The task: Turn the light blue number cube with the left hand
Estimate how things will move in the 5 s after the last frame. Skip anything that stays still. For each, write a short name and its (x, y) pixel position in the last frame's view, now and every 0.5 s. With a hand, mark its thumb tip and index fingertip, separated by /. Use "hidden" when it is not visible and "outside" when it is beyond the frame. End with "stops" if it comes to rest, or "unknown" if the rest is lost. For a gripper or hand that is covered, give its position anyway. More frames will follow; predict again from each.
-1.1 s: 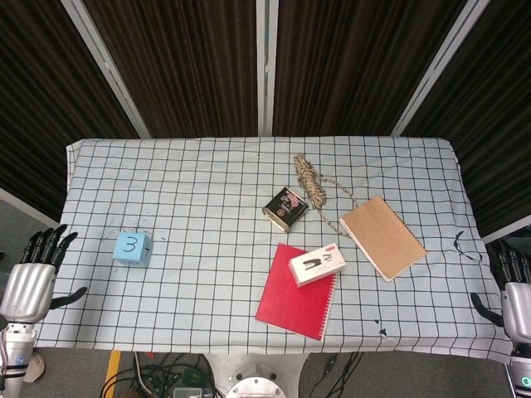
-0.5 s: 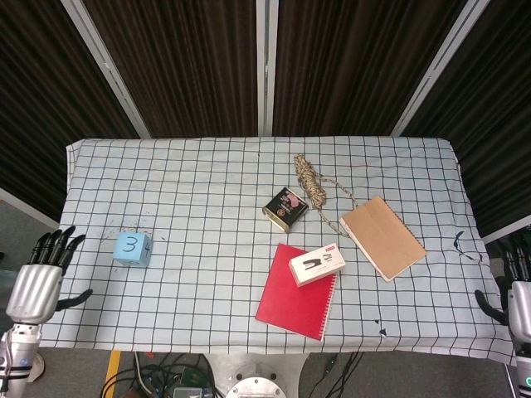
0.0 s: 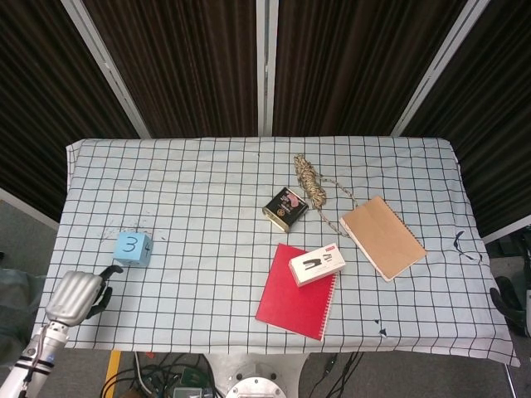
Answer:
light blue number cube: (133, 250) (133, 250) (134, 249) (135, 243) (136, 237) (135, 230) (132, 222) (129, 220) (122, 218) (114, 214) (114, 212)
left robot hand: (110, 289)/(122, 270) (128, 289)/(141, 269) (126, 281)/(140, 262) (132, 273)/(145, 254) (136, 261)/(149, 242) (135, 246)/(148, 228) (133, 233)/(145, 214) (128, 226)/(139, 206) (115, 220)/(124, 201) (98, 215)/(105, 195) (95, 206)/(102, 183)
right robot hand: (492, 289)/(523, 238) (490, 291)/(520, 240) (489, 290)/(517, 240) (488, 290)/(515, 240) (489, 291)/(517, 240) (488, 291)/(514, 240) (485, 290)/(509, 240) stops

